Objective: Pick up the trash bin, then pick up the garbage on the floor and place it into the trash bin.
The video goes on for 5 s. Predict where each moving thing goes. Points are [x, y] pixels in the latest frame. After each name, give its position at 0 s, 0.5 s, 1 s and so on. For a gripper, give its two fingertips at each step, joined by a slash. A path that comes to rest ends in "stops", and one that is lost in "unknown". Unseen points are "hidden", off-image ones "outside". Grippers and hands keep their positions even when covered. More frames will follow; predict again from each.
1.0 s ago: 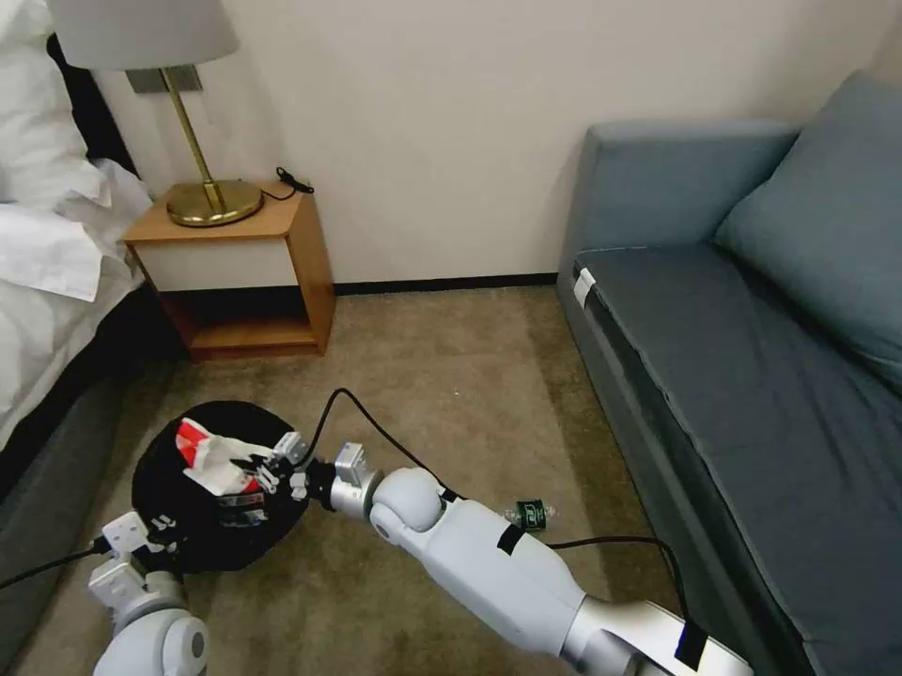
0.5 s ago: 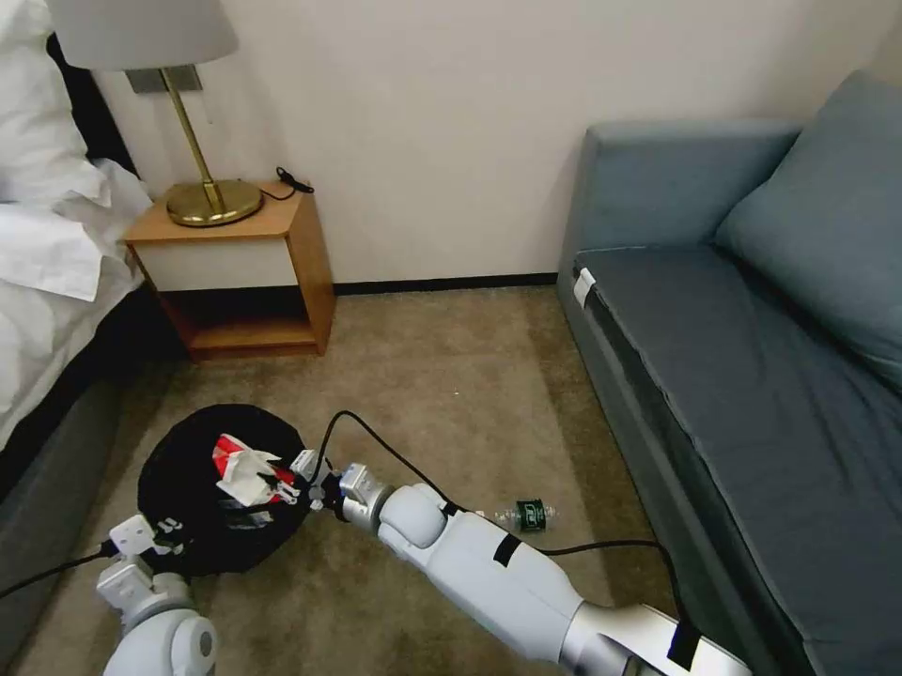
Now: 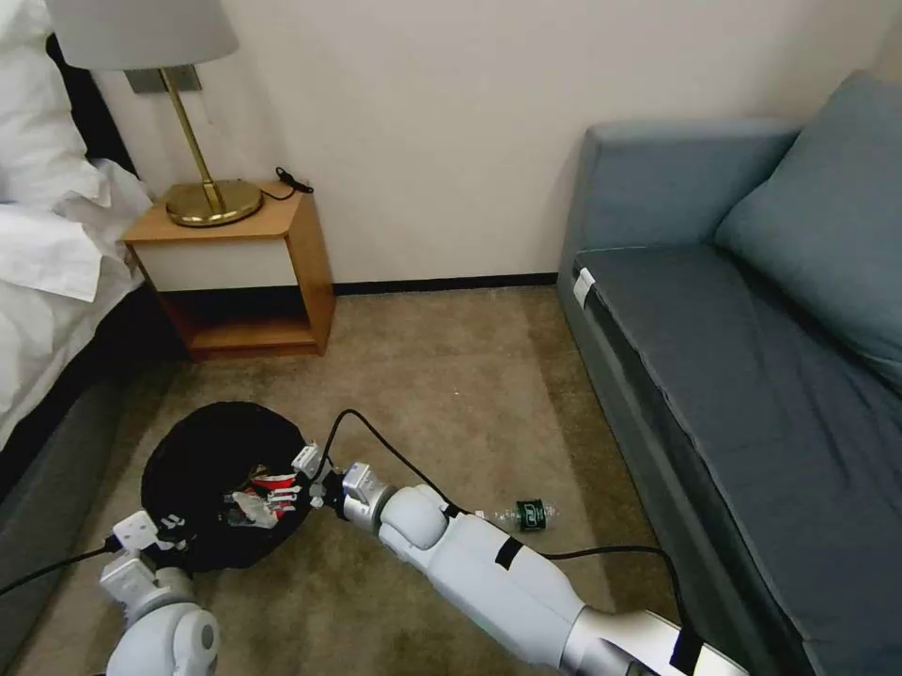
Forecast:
plastic bottle with green label: [516, 517] [516, 517] [516, 517] [516, 516] [515, 513] [514, 510] [498, 497] [460, 468] [421, 439] [262, 418] [213, 438]
robot's right gripper: [281, 447]/[251, 485] [347, 428]/[314, 476] [474, 460]/[468, 512] [519, 482]/[520, 534] [523, 481]/[524, 530] [517, 480]/[516, 527] [516, 493]/[515, 516] [502, 482]/[501, 493] [419, 432]/[416, 443] [275, 424]/[265, 435] [229, 445]/[216, 457]

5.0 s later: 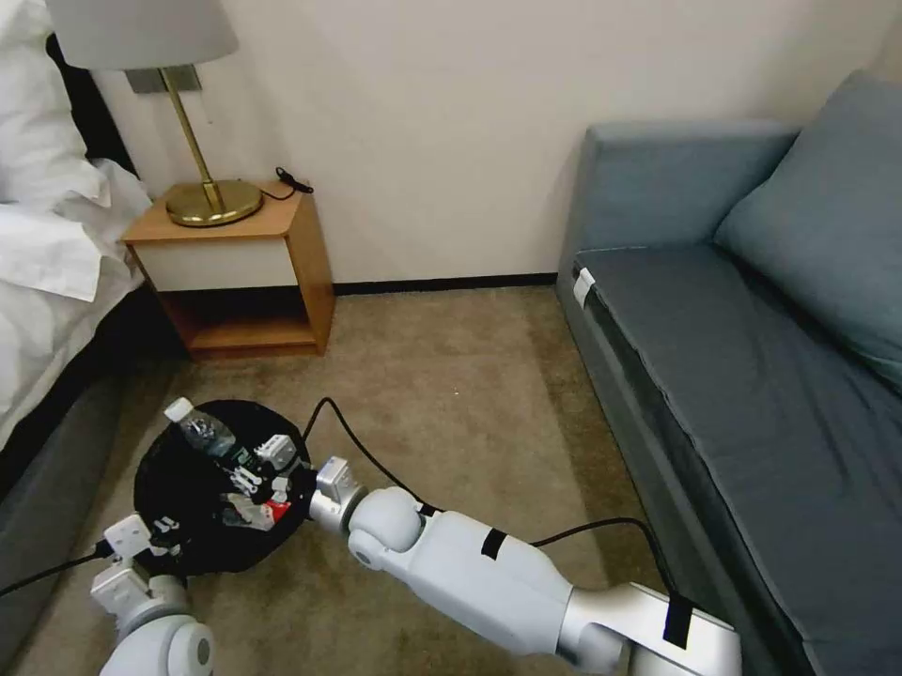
trash bin with black liner: [223, 487] [224, 489] [223, 489] [221, 488] [216, 494] [215, 504] [209, 493] [205, 473] [209, 466] stops
red and white wrapper: [261, 504] [259, 507] [262, 505] [264, 500] [261, 493] [253, 501] [221, 509] [188, 495] [183, 489] stops
plastic bottle with green label: [213, 438] [244, 452] hidden hidden [228, 503] [231, 502] [230, 487] hidden hidden hidden hidden
robot's left gripper: [152, 506]/[153, 505] [155, 507]/[157, 506] [157, 509]/[158, 508] [152, 509]/[153, 508] [151, 520]/[152, 519] [182, 553]/[182, 552] [157, 554]/[177, 526] [102, 551]/[148, 494] [76, 514]/[141, 464] [87, 415]/[176, 393] [122, 416]/[207, 400]
robot's right gripper: [229, 445]/[216, 457] [265, 456]/[248, 474] [272, 444]/[231, 491] [318, 367]/[266, 404] [452, 329]/[406, 350] [488, 344]/[442, 365] [486, 343]/[440, 363] [493, 350]/[447, 369] [511, 347]/[463, 363] [539, 354]/[490, 363] [534, 378]/[486, 382]

